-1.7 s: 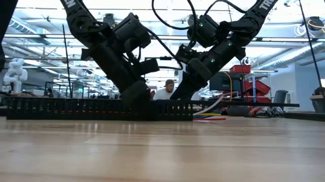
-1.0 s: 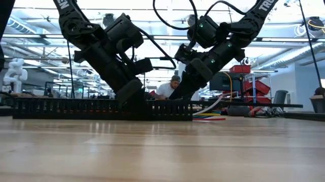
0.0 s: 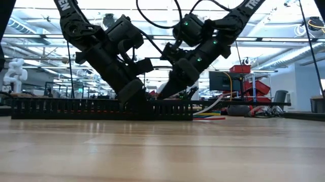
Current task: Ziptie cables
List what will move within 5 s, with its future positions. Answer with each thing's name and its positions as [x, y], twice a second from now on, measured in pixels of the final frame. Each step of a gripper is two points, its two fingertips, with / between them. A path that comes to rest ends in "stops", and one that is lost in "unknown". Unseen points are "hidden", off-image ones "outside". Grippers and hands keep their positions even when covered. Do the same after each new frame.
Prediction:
long black duct cover: [215, 102] [215, 102] [215, 102] [215, 102] [212, 102] [205, 102] [210, 102] stops
robot's left gripper: [153, 112]/[156, 116] [152, 97]/[155, 100] [139, 108]/[142, 111] [141, 106]/[144, 108] [145, 107]/[147, 109] [145, 108]/[147, 109] [146, 109]/[147, 109] [135, 116]/[136, 117] [136, 115]/[137, 116] [137, 114]/[138, 116] [139, 115]/[140, 116]
robot's right gripper: [159, 107]/[159, 107] [159, 110]/[159, 110] [159, 110]/[159, 110] [159, 110]/[159, 110] [159, 110]/[159, 110] [147, 107]/[147, 107] [149, 100]/[149, 100] [149, 100]/[149, 100] [141, 91]/[141, 91] [151, 99]/[151, 99] [140, 96]/[140, 96]

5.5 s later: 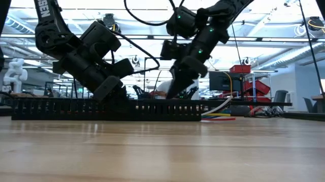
black slotted cable duct: [107, 110] [115, 110] [113, 110] [114, 110] [117, 110] [120, 110] [122, 110] [122, 110] [123, 110] stops
multicolored cable bundle: [127, 113] [136, 113] [134, 113] [136, 113] [139, 113] [142, 113] [144, 113] [145, 113] [145, 113] stops
black zip tie: [73, 67] [81, 67] [79, 67] [79, 67] [82, 67] [85, 67] [88, 67] [92, 67] [96, 67] [98, 67] [100, 67]
robot's left gripper: [139, 116]/[140, 117] [147, 115]/[149, 116] [137, 103]/[136, 101] [128, 104]/[126, 104] [130, 113]/[129, 113] [131, 114]/[129, 114] [135, 111]/[131, 109] [117, 115]/[112, 118] [127, 117]/[124, 119] [128, 118]/[126, 120] [131, 115]/[129, 117]
robot's right gripper: [167, 100]/[167, 100] [152, 105]/[152, 105] [152, 106]/[152, 106] [155, 108]/[155, 108] [155, 108]/[155, 108] [144, 100]/[144, 100] [144, 99]/[144, 99] [145, 100]/[145, 100] [146, 101]/[146, 101] [135, 104]/[135, 104] [140, 81]/[140, 81]

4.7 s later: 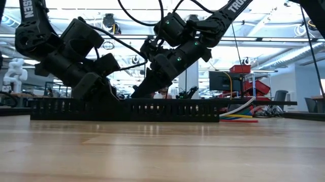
black slotted cable duct: [125, 110] [126, 110] [144, 110] [129, 110] [134, 110] stops
multicolored cable bundle: [147, 113] [148, 113] [166, 113] [150, 113] [156, 113] stops
black zip tie: [99, 67] [100, 67] [119, 67] [113, 67] [116, 67] [117, 67] [117, 67] [106, 68] [100, 68] [103, 67] [104, 67]
robot's left gripper: [130, 116]/[128, 118] [131, 115]/[129, 117] [150, 116]/[151, 119] [134, 108]/[132, 109] [144, 106]/[143, 108] [144, 106]/[143, 108] [145, 108]/[145, 110] [148, 105]/[148, 107] [128, 108]/[125, 108] [135, 113]/[134, 114] [133, 123]/[133, 126]
robot's right gripper: [132, 99]/[132, 99] [151, 88]/[151, 88] [141, 110]/[141, 110] [140, 110]/[140, 110] [133, 97]/[133, 97] [163, 93]/[163, 93] [150, 105]/[150, 105] stops

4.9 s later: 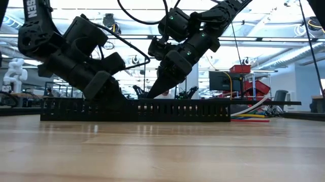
long black duct cover: [210, 102] [206, 102] [206, 102] [208, 102] [211, 102] [210, 101] [206, 101] [206, 101] [204, 101] [202, 101] [199, 101]
black zip tie: [104, 67] [105, 67] [106, 67] [107, 67] [107, 67] [106, 67] [101, 67] [86, 70] [58, 76] [46, 78] [46, 77]
robot's left gripper: [134, 122]/[134, 125] [133, 124]/[133, 126] [134, 124]/[134, 126] [135, 124]/[134, 126] [137, 122]/[136, 123] [141, 117]/[138, 119] [120, 104]/[116, 104] [117, 106]/[113, 108] [122, 117]/[121, 120] [126, 115]/[125, 118] [126, 115]/[125, 118]
robot's right gripper: [149, 106]/[149, 106] [141, 103]/[141, 103] [135, 75]/[135, 75] [153, 100]/[153, 100] [144, 106]/[144, 106] [144, 106]/[144, 106] stops

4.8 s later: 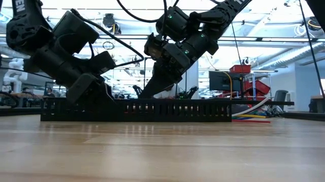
long black duct cover: [201, 101] [196, 101] [192, 101] [188, 101] [188, 101] [188, 101] [187, 101] [183, 101] [179, 101] [177, 101] [174, 101]
black zip tie: [46, 77] [46, 77] [46, 77] [50, 77] [66, 77] [66, 78] [63, 81] [63, 82] stops
robot's left gripper: [126, 115]/[125, 118] [127, 114]/[126, 116] [127, 115]/[126, 117] [127, 114]/[126, 117] [122, 110]/[119, 113] [113, 103]/[110, 104] [112, 108]/[109, 111] [114, 115]/[113, 117] [114, 116]/[113, 119] stops
robot's right gripper: [144, 106]/[144, 106] [137, 92]/[137, 92] [156, 86]/[156, 86] [144, 103]/[144, 103] [145, 105]/[145, 105] [145, 105]/[145, 105] [143, 103]/[143, 103] [143, 103]/[143, 103] [135, 108]/[135, 108] [130, 82]/[130, 82] [139, 98]/[139, 98]

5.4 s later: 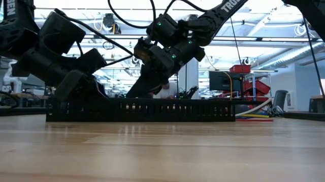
black slotted cable duct: [141, 110] [141, 110] [141, 110] [141, 110] [142, 110] [141, 110] [140, 110] [146, 110] [147, 110] [147, 110] [151, 111]
long black duct cover: [173, 101] [171, 101] [170, 101] [169, 101] [169, 101] [167, 101] [165, 101] [173, 101] [174, 101] [175, 101] [180, 101]
multicolored cable bundle: [162, 113] [162, 113] [162, 113] [161, 113] [161, 113] [161, 113] [160, 113] [169, 113] [171, 113] [171, 113] [176, 114]
black zip tie: [66, 83] [66, 83] [67, 83] [67, 83] [68, 83] [68, 83] [68, 82] [74, 77] [81, 65] stops
robot's left gripper: [120, 114]/[118, 117] [102, 116]/[98, 119] [104, 112]/[102, 116] [105, 116]/[104, 120] [105, 117]/[103, 121] [106, 118]/[104, 121] [105, 107]/[100, 111] [89, 96]/[85, 97] [67, 69]/[66, 74] [48, 89]/[44, 93] [76, 101]/[71, 104]
robot's right gripper: [128, 107]/[128, 107] [128, 107]/[128, 107] [129, 107]/[129, 107] [116, 98]/[116, 98] [133, 71]/[133, 71] [117, 109]/[117, 109] stops

